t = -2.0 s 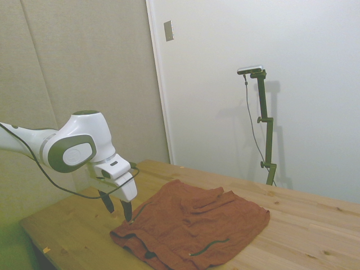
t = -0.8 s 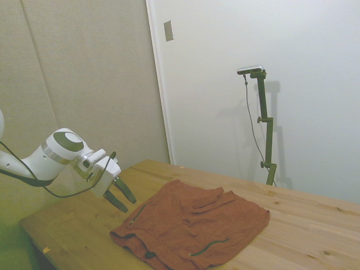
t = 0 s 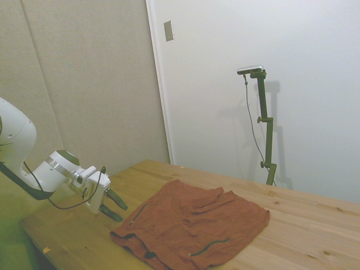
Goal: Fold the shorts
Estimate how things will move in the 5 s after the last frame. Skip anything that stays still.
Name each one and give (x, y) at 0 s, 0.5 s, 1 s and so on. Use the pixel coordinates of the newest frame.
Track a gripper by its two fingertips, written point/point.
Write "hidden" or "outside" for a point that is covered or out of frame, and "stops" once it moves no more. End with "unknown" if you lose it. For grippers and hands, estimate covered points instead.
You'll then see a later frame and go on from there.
gripper: (125, 207)/(121, 218) (128, 212)/(124, 224) (133, 217)/(130, 229) (134, 219)/(130, 228) (131, 221)/(129, 225) (130, 223)/(130, 223) (131, 213)/(131, 213) (149, 200)/(149, 200) (155, 209)/(155, 209) (161, 206)/(161, 206) (156, 203)/(156, 203)

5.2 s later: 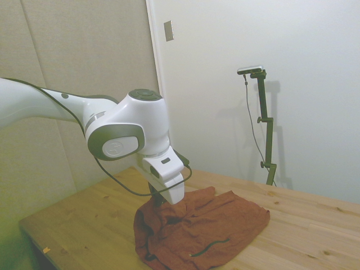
rust-red shorts: (197, 227) (201, 230) (203, 231) stops
gripper: (159, 203)/(159, 203) (174, 229)/(174, 229) (184, 253)/(184, 253) outside/(196, 268) outside/(196, 264) (189, 220)/(174, 216) (168, 200)/(155, 212) (158, 206)/(148, 222) (168, 211)/(156, 227) (172, 210)/(161, 225) (174, 216)/(168, 224)

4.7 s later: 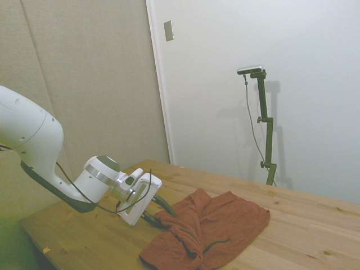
gripper: (174, 214)/(166, 225) (173, 218)/(169, 223) (174, 218)/(174, 218) (193, 195)/(193, 195) (218, 200)/(218, 200) (228, 199)/(228, 199) (247, 200)/(247, 200) (233, 193)/(233, 193) (243, 196)/(243, 196) (252, 200)/(249, 199) (256, 199)/(243, 193)

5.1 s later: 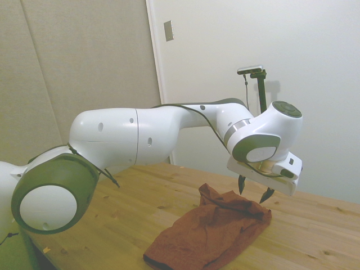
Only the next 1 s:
gripper: (258, 200)/(244, 193) (276, 206)/(251, 196) (231, 165)/(210, 167)

